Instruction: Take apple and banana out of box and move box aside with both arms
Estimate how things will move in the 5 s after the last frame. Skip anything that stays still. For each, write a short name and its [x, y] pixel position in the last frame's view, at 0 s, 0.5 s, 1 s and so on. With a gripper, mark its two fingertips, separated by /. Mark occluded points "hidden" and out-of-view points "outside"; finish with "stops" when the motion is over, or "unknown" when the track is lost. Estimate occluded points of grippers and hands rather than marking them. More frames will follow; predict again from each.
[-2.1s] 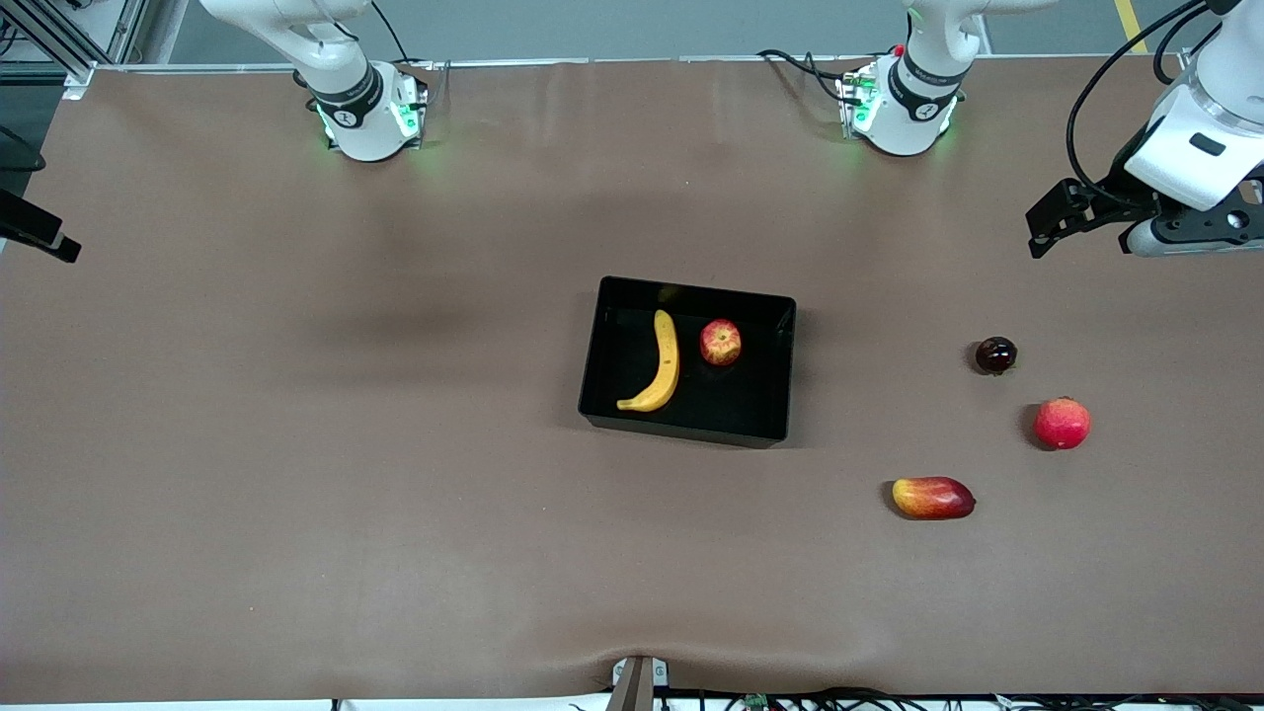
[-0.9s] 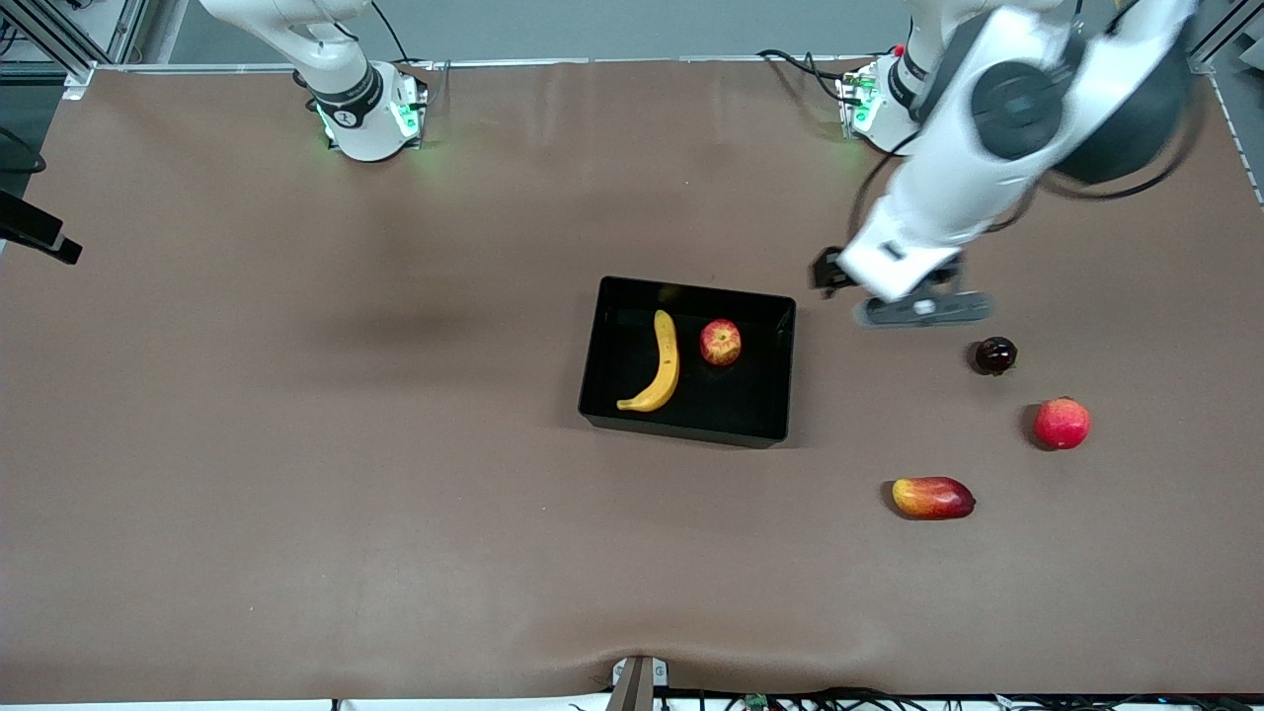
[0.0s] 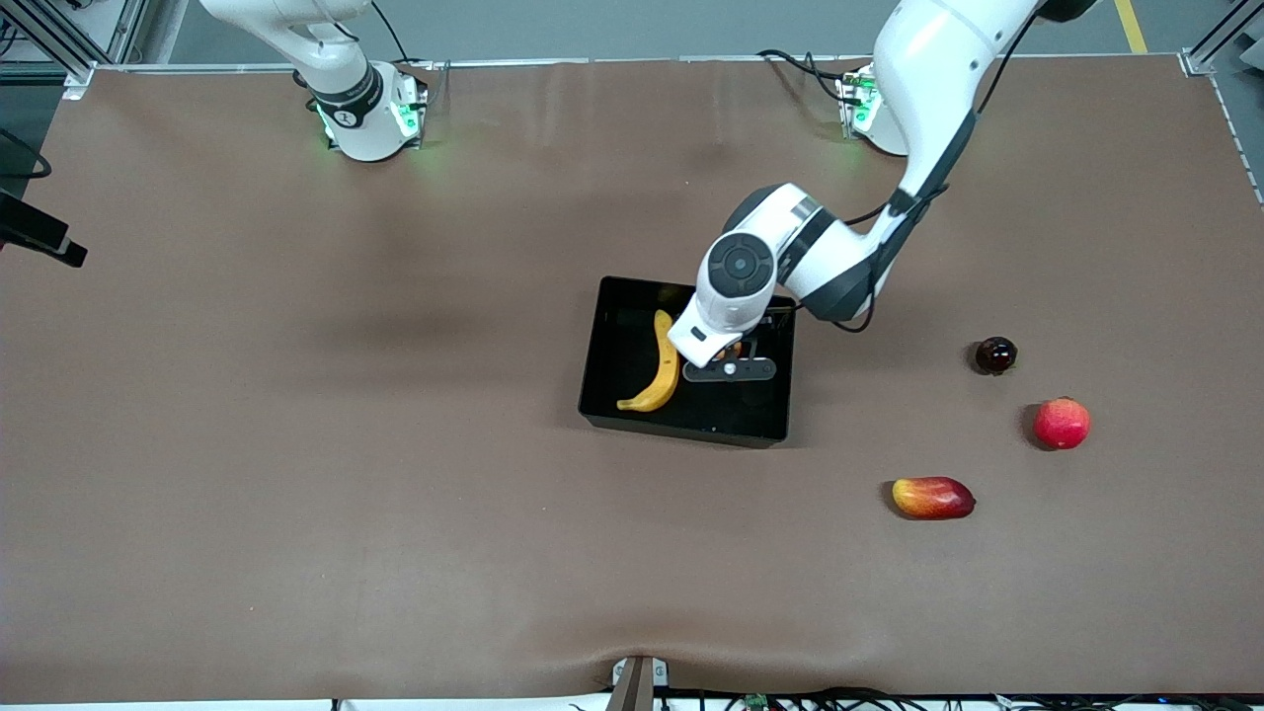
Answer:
red-yellow apple: hidden [725, 344] [762, 356] [872, 379] [967, 411] stops
robot's left gripper: [693, 338]/[747, 336] [704, 338]/[741, 339] [726, 360]/[766, 358] [869, 377]/[913, 371] [952, 408]/[992, 404] [945, 416]/[983, 414] [916, 414]/[976, 415] [773, 367]/[833, 372] [662, 349]/[715, 356] [634, 356]/[683, 365] [637, 362]/[669, 369]
robot's right gripper: [4, 252]/[81, 260] outside/[80, 256] [18, 273]/[98, 273] [28, 280]/[106, 281] [88, 321]/[160, 319] [105, 337]/[176, 335] [92, 350]/[165, 349] [127, 366]/[199, 365] [197, 353]/[263, 357] [246, 343]/[304, 350] [321, 341]/[375, 354]

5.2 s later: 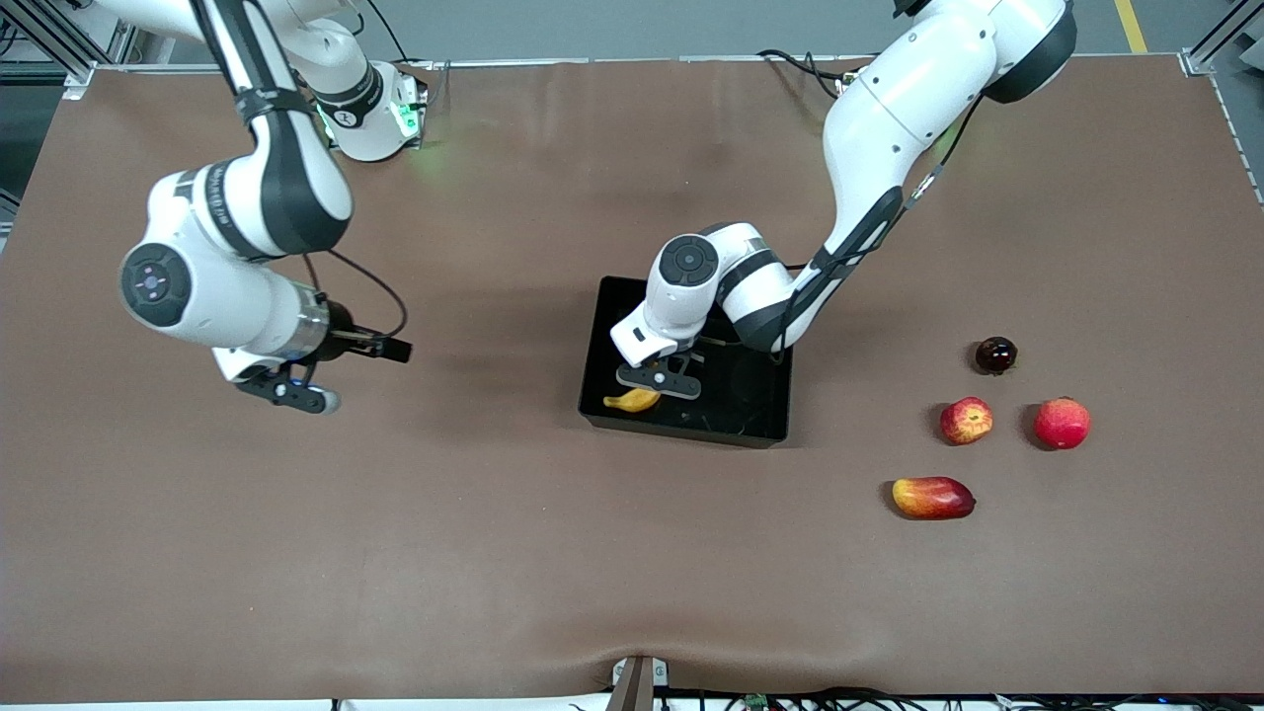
yellow banana: [648, 365] [675, 372] [790, 393] [944, 420] [1018, 458] [1024, 479] [1019, 485] stops
black box: [687, 361] [687, 361] [687, 361] [684, 363] [660, 366] [522, 363] [393, 360] [281, 358] stops
robot's left gripper: [647, 373]/[666, 377] [677, 382]/[698, 384] [777, 398]/[799, 399] [953, 429]/[977, 431] [1024, 466]/[1047, 471] [1025, 489]/[1046, 492] [1006, 492]/[1035, 495] [1041, 502]/[1105, 506] [1114, 457]/[1193, 457] [1143, 324]/[1232, 319] [1102, 252]/[1187, 248]
robot's right gripper: [354, 338]/[407, 353] [428, 347]/[481, 357] [537, 365]/[587, 369] [584, 375]/[597, 375] [565, 377]/[568, 377] [434, 369]/[437, 369] [219, 375]/[222, 375] [175, 380]/[177, 380] [195, 379]/[197, 379] [187, 376]/[206, 376] [32, 395]/[93, 382]

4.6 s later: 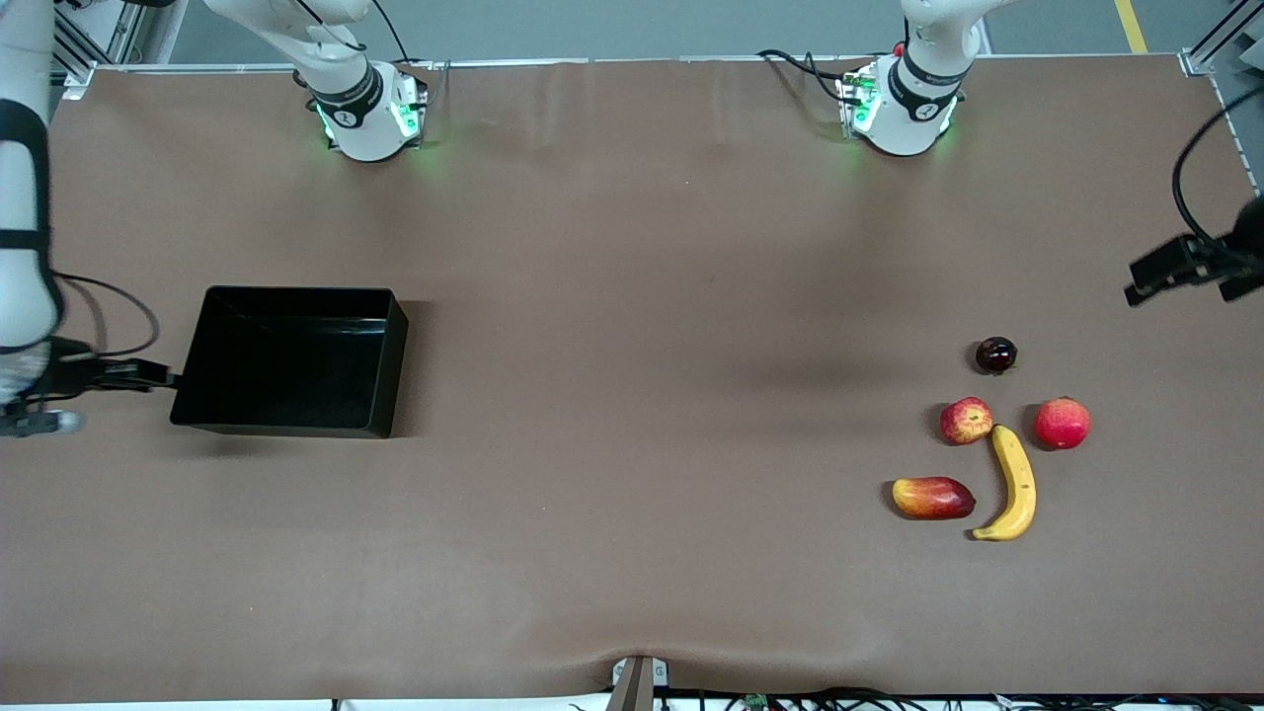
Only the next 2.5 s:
robot's left gripper: [1132, 301]/[1219, 296] [1094, 238]/[1179, 235] [1091, 219]/[1175, 215] [1091, 215]/[1177, 212] [1079, 214]/[1164, 212] [1082, 217]/[1167, 216]
robot's right gripper: [155, 385]/[183, 382] outside/[63, 388] [31, 384]/[110, 371] [6, 296]/[89, 287] [60, 261]/[142, 244] [30, 259]/[115, 247]

